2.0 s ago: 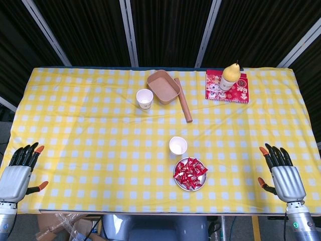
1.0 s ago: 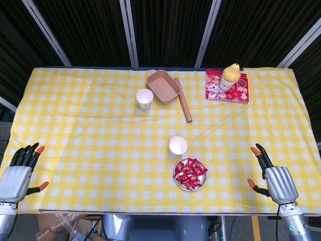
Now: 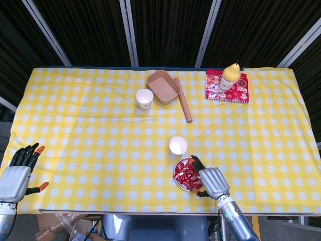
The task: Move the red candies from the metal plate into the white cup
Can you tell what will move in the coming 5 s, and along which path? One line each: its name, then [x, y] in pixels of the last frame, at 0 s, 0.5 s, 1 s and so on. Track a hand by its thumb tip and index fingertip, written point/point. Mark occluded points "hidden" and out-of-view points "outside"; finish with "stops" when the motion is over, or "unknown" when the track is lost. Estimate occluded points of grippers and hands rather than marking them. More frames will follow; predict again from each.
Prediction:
red candy: [185, 177] [185, 177] [185, 177] [185, 177] [184, 176] [184, 175] [186, 176] [187, 174] [187, 171] [186, 168] [183, 161]
red candy: [188, 184] [188, 184] [188, 184] [188, 184] [188, 183] [189, 182] [190, 183] [191, 184] [191, 194] [187, 197] [187, 197]
red candy: [196, 183] hidden [196, 183] [196, 183] [196, 183] hidden hidden hidden [203, 191] stops
red candy: [180, 167] [180, 167] [180, 167] [180, 167] [179, 168] [179, 170] [181, 176] [179, 172] stops
right hand: [194, 188]/[189, 159] [187, 188]/[182, 160] [188, 187]/[187, 160] [187, 187]/[187, 162] [185, 186]/[183, 161] [184, 182]/[183, 165] [185, 180]/[185, 172] [185, 177]/[186, 170] [185, 174]/[186, 168] [184, 172]/[186, 165] [181, 164]/[183, 157]

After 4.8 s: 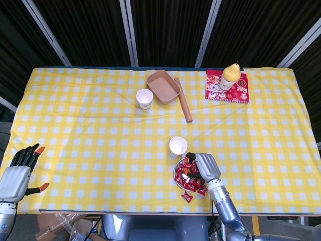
red candy: [186, 165] [179, 154] [171, 143] [172, 139] [177, 140] [178, 142] [177, 147] stops
right hand: [184, 169]/[186, 162] [177, 157]/[178, 151] [169, 146]/[170, 140] [170, 142]/[171, 136] [174, 143]/[175, 137] [176, 144]/[176, 138] [177, 144]/[175, 135] [174, 147]/[171, 134] [188, 152]/[183, 134] [197, 168]/[193, 150] [199, 178]/[195, 160]

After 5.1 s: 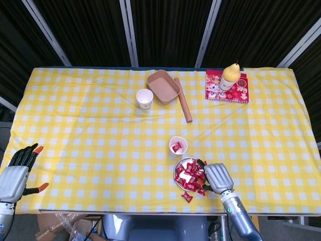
red candy: [193, 180] [193, 180] [193, 179] [192, 178] [191, 175] [192, 179] [191, 179] [187, 176] [185, 169] [179, 154] [175, 143]
right hand: [199, 180]/[196, 162] [198, 190]/[194, 165] [195, 192]/[192, 168] [192, 191]/[191, 167] [191, 187]/[190, 164] [193, 185]/[192, 169] [192, 184]/[191, 173] [189, 181]/[188, 171] [186, 174]/[185, 163] [180, 159]/[179, 149] [176, 149]/[175, 140]

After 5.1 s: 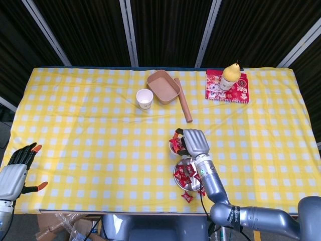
red candy: [180, 170] [180, 170] [180, 170] [180, 170] [180, 170] [180, 170] [180, 170] [180, 170] [181, 171] [183, 174] [185, 174]
right hand: [175, 148]/[174, 138] [177, 147]/[176, 138] [178, 148]/[176, 138] [178, 145]/[175, 138] [178, 146]/[174, 135] [183, 167]/[178, 151] [184, 182]/[180, 163] [186, 185]/[182, 166] [186, 184]/[183, 166] [185, 183]/[184, 169] [185, 180]/[184, 173]

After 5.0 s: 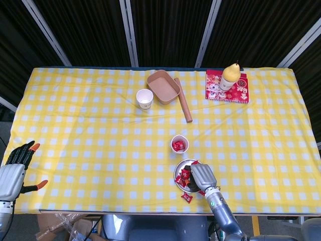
red candy: [185, 174] [187, 166] [189, 151] [184, 141] [181, 143] stops
right hand: [185, 180]/[184, 173] [187, 172]/[186, 164] [189, 156]/[188, 147] [184, 148]/[183, 138] [183, 144]/[181, 139] [182, 149]/[178, 140] [184, 158]/[181, 146] [193, 176]/[189, 161] [197, 180]/[193, 165] [199, 181]/[197, 169] [200, 180]/[199, 172]

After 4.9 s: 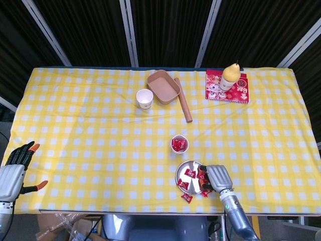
red candy: [202, 176] [199, 177] [195, 167] [186, 152] [181, 145] [177, 143] stops
right hand: [201, 180]/[200, 172] [197, 180]/[197, 173] [193, 171]/[193, 164] [184, 156]/[184, 149] [180, 148]/[179, 142] [178, 149]/[175, 136] [176, 152]/[172, 135] [178, 162]/[176, 144] [191, 176]/[187, 162] [196, 180]/[193, 167] [199, 181]/[196, 170]

